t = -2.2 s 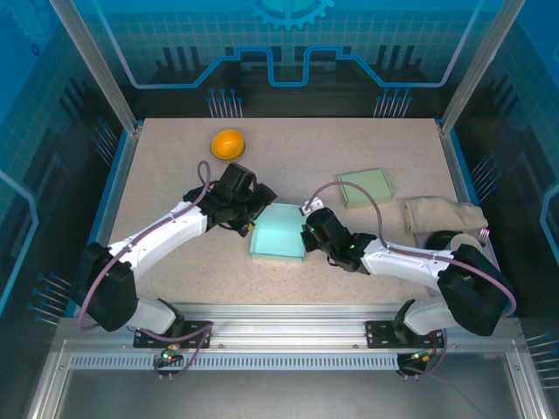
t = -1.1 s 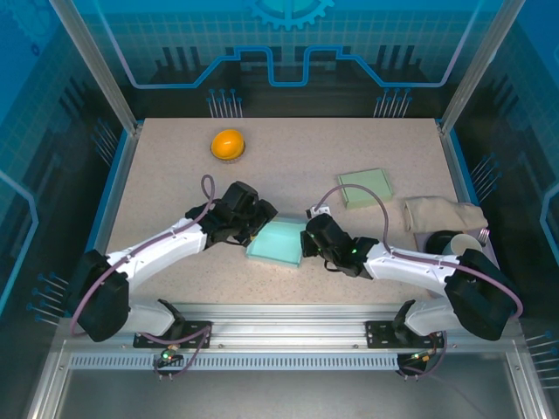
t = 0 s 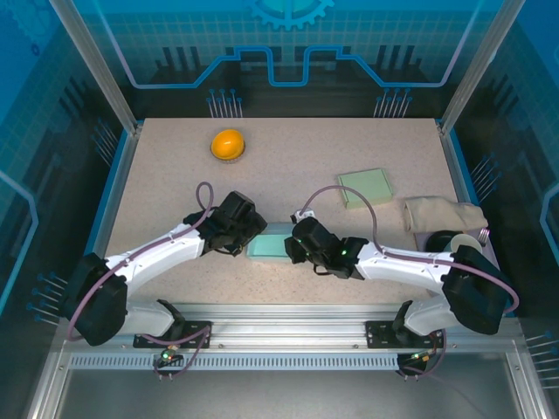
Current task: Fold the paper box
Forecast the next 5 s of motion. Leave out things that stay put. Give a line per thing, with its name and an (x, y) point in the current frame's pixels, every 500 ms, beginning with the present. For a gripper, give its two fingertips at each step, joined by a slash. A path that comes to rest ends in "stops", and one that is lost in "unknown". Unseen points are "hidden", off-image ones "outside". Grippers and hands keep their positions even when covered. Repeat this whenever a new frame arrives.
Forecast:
robot's left gripper: (244, 243)/(261, 227) (244, 245)/(260, 231) (243, 248)/(260, 233) (242, 248)/(260, 233) (241, 249)/(260, 232) (238, 242)/(262, 225) (231, 244)/(256, 231) (232, 246)/(258, 230) (234, 239)/(261, 224) (239, 242)/(265, 226) (241, 244)/(265, 226)
robot's right gripper: (289, 242)/(294, 241) (295, 251)/(302, 249) (301, 259)/(313, 254) (294, 236)/(310, 230) (292, 240)/(308, 235) (292, 240)/(308, 235) (292, 235)/(308, 230) stops

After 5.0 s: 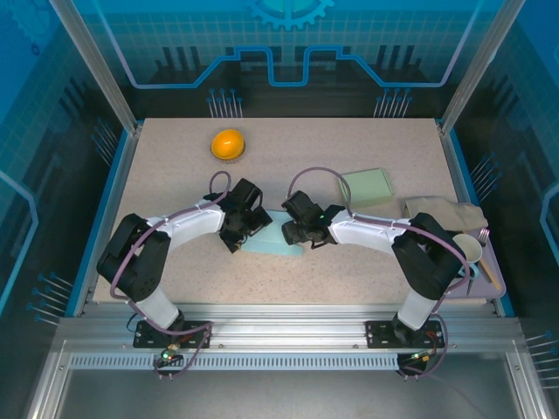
robot's right gripper: (291, 233)/(306, 227) (290, 232)/(306, 227) (296, 237)/(311, 232) (291, 248)/(307, 245) (285, 250)/(299, 248) (285, 251)/(296, 250) (288, 250)/(297, 249) (289, 250)/(297, 248) (290, 250)/(297, 246) (288, 245)/(296, 239) (290, 237)/(299, 232)

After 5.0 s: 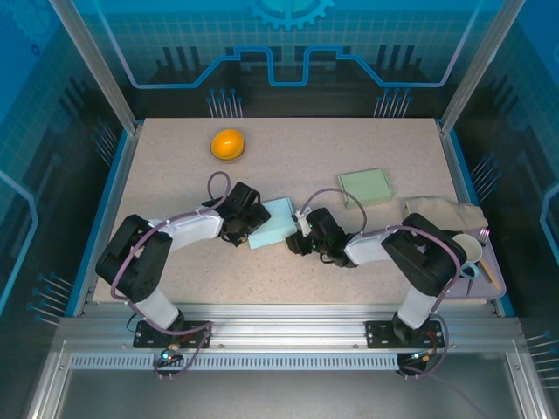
light blue paper box: (271, 223) (277, 223) (279, 223) (278, 228) (278, 230) (278, 231) (278, 231) (279, 231) (280, 231) (284, 229) (288, 230)
robot's left gripper: (244, 237)/(264, 221) (250, 240)/(271, 225) (254, 239)/(274, 223) (253, 243)/(275, 228) (247, 239)/(272, 225) (249, 209)/(273, 201) (259, 209)/(282, 204) (266, 212)/(286, 206) (275, 213)/(293, 209) stops
robot's right gripper: (290, 238)/(299, 232) (298, 225)/(307, 221) (296, 223)/(305, 220) (299, 223)/(307, 220) (309, 222)/(317, 222) (309, 216)/(309, 216) (309, 219)/(309, 219) (307, 222)/(307, 222) (306, 221)/(306, 221) (308, 221)/(308, 221) (311, 220)/(311, 220)

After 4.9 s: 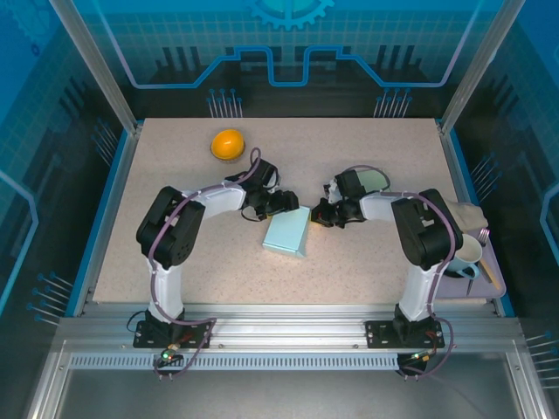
robot's left gripper: (278, 215)/(296, 210) (271, 217)/(291, 210) (254, 231)/(275, 223) (266, 247)/(286, 239) (269, 257)/(290, 248) (261, 249)/(284, 244) (265, 242)/(288, 238) (266, 246)/(289, 242) (269, 247)/(291, 241) (283, 260)/(305, 255) (284, 262)/(306, 256)
robot's right gripper: (311, 220)/(311, 220) (315, 219)/(315, 219) (325, 232)/(325, 232) (316, 256)/(316, 256) (310, 259)/(310, 259) (310, 258)/(310, 258) (310, 257)/(310, 257) (309, 259)/(309, 259) (308, 260)/(308, 260) (306, 257)/(306, 257) (311, 259)/(311, 259)

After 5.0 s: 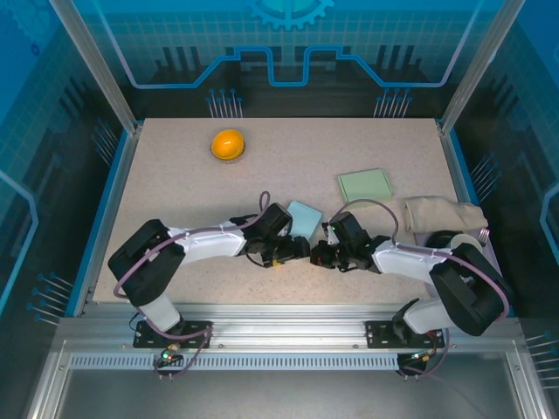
robot's left gripper: (284, 261)/(306, 256) (263, 225)/(285, 218) (270, 233)/(290, 225) (272, 245)/(292, 236) (273, 246)/(294, 237) (276, 247)/(297, 237) (278, 248)/(299, 238) (278, 247)/(299, 236) (277, 239)/(298, 230) (268, 227)/(289, 217) (280, 247)/(301, 237)
robot's right gripper: (311, 259)/(311, 259) (313, 255)/(313, 255) (312, 255)/(312, 255) (308, 256)/(308, 256) (307, 257)/(307, 257) (307, 255)/(307, 256) (309, 255)/(309, 255) (308, 252)/(308, 252) (308, 249)/(310, 250) (325, 241)/(333, 241) (318, 210)/(332, 206)

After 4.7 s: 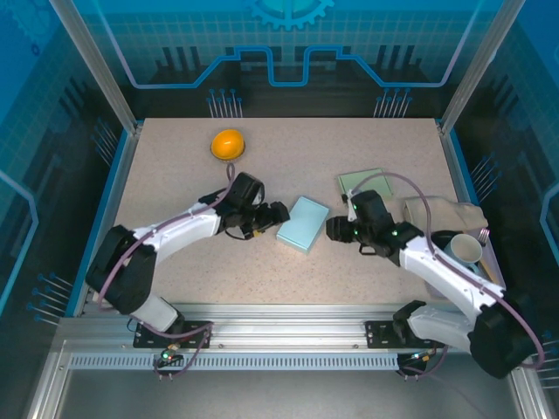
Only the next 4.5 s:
light blue paper box: (303, 224) (305, 224) (305, 224) (304, 221) (297, 207) (287, 193) (283, 197) stops
robot's left gripper: (265, 230)/(286, 220) (281, 246)/(302, 235) (283, 247)/(302, 235) (286, 242)/(300, 233) (273, 217)/(287, 209) (261, 196)/(276, 189) (256, 198)/(273, 191) (243, 193)/(265, 184) (214, 188)/(243, 180) (179, 210)/(210, 204)
robot's right gripper: (330, 226)/(343, 225) (313, 207)/(326, 201) (308, 207)/(320, 202) (308, 208)/(319, 204) (309, 196)/(318, 193) (300, 190)/(310, 189) (297, 196)/(309, 195) (306, 191)/(319, 188) (334, 185)/(351, 181) (356, 200)/(391, 193)

